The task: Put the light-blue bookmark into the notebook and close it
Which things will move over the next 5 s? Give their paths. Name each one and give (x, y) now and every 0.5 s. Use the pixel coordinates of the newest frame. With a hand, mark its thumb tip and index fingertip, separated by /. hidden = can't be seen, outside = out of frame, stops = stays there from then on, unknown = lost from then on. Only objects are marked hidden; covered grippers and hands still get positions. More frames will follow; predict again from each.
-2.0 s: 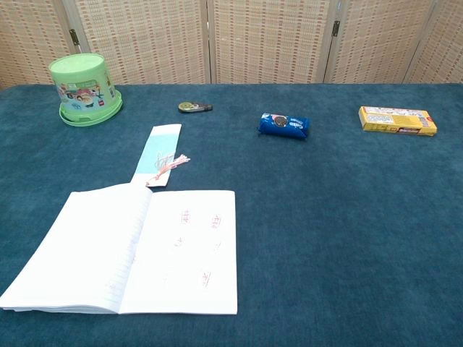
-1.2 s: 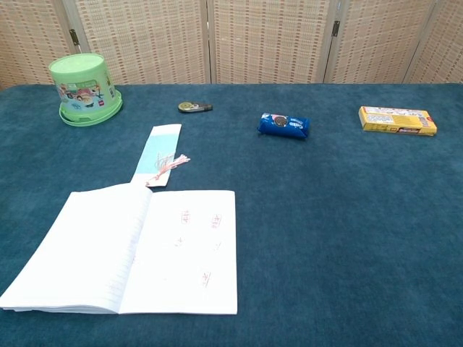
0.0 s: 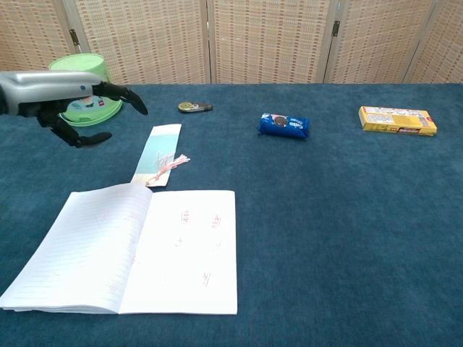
light-blue bookmark with pink tassel: (157, 155) (157, 155) (157, 155) (157, 155) (148, 154) (133, 153) stops
robot hand: (110, 135)/(146, 114) (153, 134)/(172, 122) (169, 137)/(176, 137) (183, 151)/(188, 151) (174, 154)/(177, 155) (140, 153)/(150, 147) (105, 160)/(130, 136) (97, 174)/(132, 131) (97, 177)/(133, 131) (95, 181)/(130, 138) (113, 182)/(148, 140)

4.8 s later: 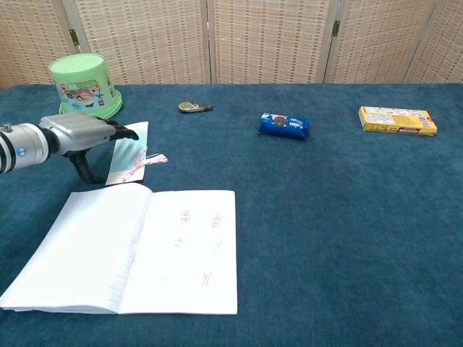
light-blue bookmark with pink tassel: (129, 153) (135, 155) (136, 158) (137, 159) (137, 159) (131, 160) (125, 165) stops
robot hand: (104, 181)/(137, 139) (127, 184)/(164, 142) (134, 164)/(164, 135) (136, 141)/(159, 137) (132, 145)/(152, 147) (116, 143)/(135, 146) (103, 147)/(124, 147) (100, 160)/(126, 139) (101, 172)/(128, 138) (99, 180)/(124, 148) (98, 181)/(122, 151)

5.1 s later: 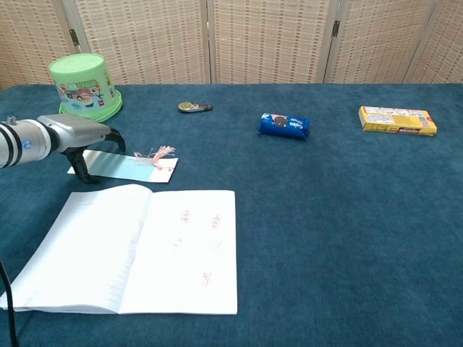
light-blue bookmark with pink tassel: (124, 166) (124, 166) (124, 166) (124, 166) (127, 165) (137, 154) (160, 141) (185, 154) (196, 197) (189, 242) (187, 277)
robot hand: (98, 181)/(123, 151) (100, 180)/(124, 152) (102, 179)/(124, 154) (104, 179)/(124, 155) (108, 177)/(126, 153) (118, 166)/(137, 142) (135, 152)/(160, 123) (151, 156)/(189, 122) (154, 182)/(207, 149) (146, 213)/(207, 188) (149, 244)/(216, 233)

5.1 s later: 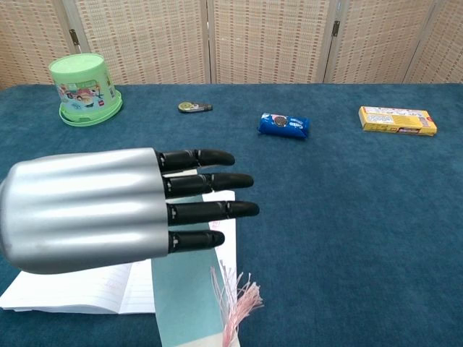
light-blue bookmark with pink tassel: (187, 283) (178, 288) (182, 283) (174, 263) (162, 246) (154, 241) (155, 247) (162, 252) stops
robot hand: (150, 249)/(219, 241) (148, 271)/(209, 263) (150, 257)/(211, 248) (145, 239)/(202, 230) (134, 222)/(187, 214) (128, 217)/(179, 209) (129, 220)/(182, 215) (135, 221)/(196, 215) (139, 233)/(204, 226) (145, 265)/(199, 266) (146, 287)/(195, 290)

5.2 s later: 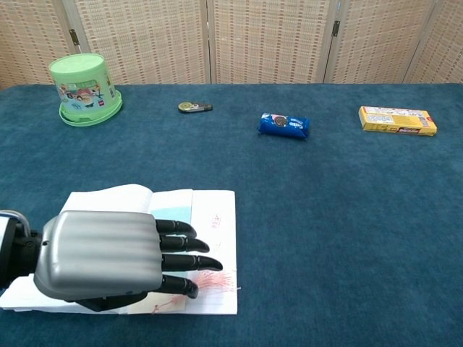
robot hand: (146, 293)/(194, 296) (147, 300)/(193, 302) (143, 295)/(188, 298) (138, 277)/(183, 279) (139, 203)/(177, 201) (138, 179)/(167, 175) (143, 184)/(169, 181) (147, 191)/(172, 188) (147, 192)/(173, 188) (130, 177)/(164, 165) (83, 174)/(126, 132)

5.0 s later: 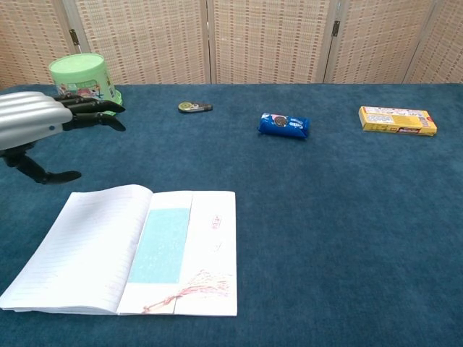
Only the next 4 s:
light-blue bookmark with pink tassel: (159, 252) (159, 252) (159, 252) (159, 252) (159, 252) (167, 249) (184, 239) (202, 224) hidden
white and yellow notebook: (132, 253) (132, 253) (132, 253) (132, 253) (132, 253) (138, 250) (165, 234) (203, 213) (226, 225)
robot hand: (80, 174)/(124, 129) (25, 230)/(85, 171) (12, 272)/(80, 208) (4, 295)/(76, 225) (11, 306)/(82, 236) (30, 306)/(101, 233) (72, 265)/(131, 185) (126, 200)/(163, 113) (184, 192)/(228, 110)

